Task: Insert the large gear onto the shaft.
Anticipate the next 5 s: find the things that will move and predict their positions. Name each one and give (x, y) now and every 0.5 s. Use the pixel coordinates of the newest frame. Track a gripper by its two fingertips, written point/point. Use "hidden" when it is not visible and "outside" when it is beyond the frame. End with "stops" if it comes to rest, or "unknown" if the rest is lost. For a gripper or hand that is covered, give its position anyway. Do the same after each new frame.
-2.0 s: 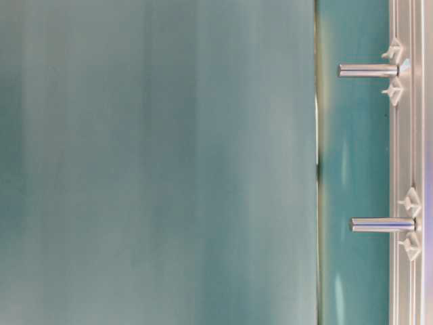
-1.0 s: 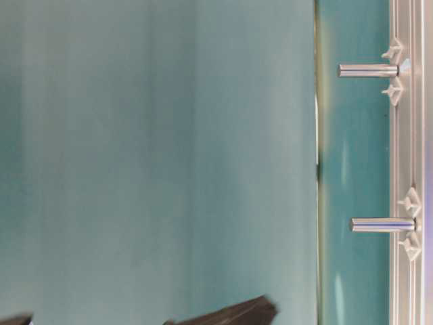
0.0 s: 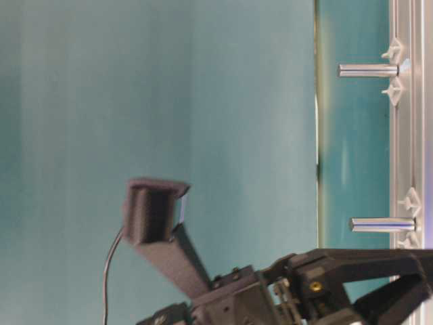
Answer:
large blue gear: hidden hidden hidden hidden hidden hidden hidden hidden hidden (430, 227) (379, 206)
robot's left gripper: outside outside outside outside outside outside outside outside outside outside (336, 200)/(372, 215)

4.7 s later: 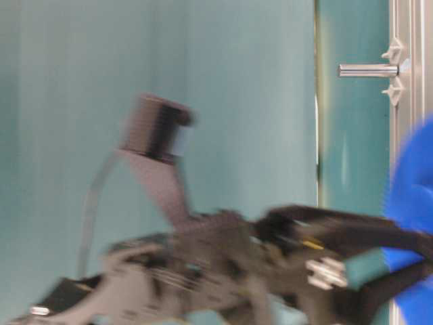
large blue gear: (430, 227) (348, 194) (331, 145) (314, 96) (308, 68) (311, 56) (327, 58) (342, 63) (342, 70) stops
robot's left gripper: (398, 222)/outside (285, 177)/(306, 186) (244, 127)/(260, 129) (254, 82)/(272, 74) (278, 59)/(299, 49) (271, 56)/(291, 45) (281, 58)/(303, 47) (309, 65)/(335, 54) (312, 77)/(338, 68) (307, 70)/(332, 60) (305, 69)/(330, 58)

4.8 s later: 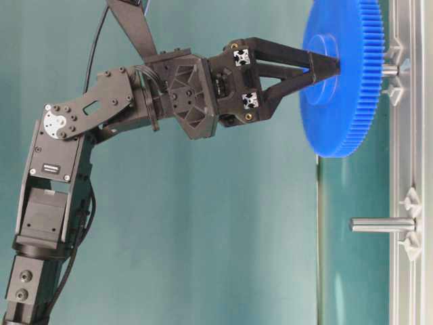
large blue gear: (342, 70) (342, 70) (342, 70) (361, 70) (387, 70) stops
robot's left gripper: (305, 69)/(330, 59) (306, 70)/(332, 59) (304, 71)/(330, 56) (283, 53)/(306, 35) (271, 49)/(291, 30) (256, 42)/(275, 22) (236, 51)/(250, 31) (220, 78)/(227, 57) (205, 96)/(207, 75) (199, 109)/(198, 89) (195, 124)/(191, 106)

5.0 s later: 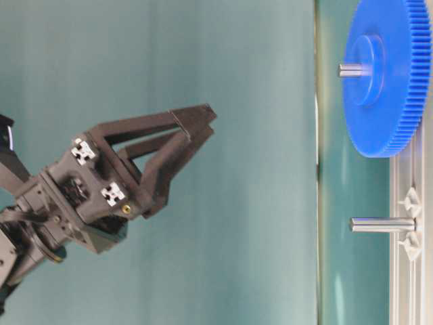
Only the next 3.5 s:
robot's left gripper: (195, 124)/(191, 106) (196, 123)/(192, 105) (196, 123)/(191, 105) (195, 123)/(190, 105) (196, 123)/(191, 105) (200, 122)/(197, 104) (207, 122)/(205, 103) (207, 122)/(204, 102)

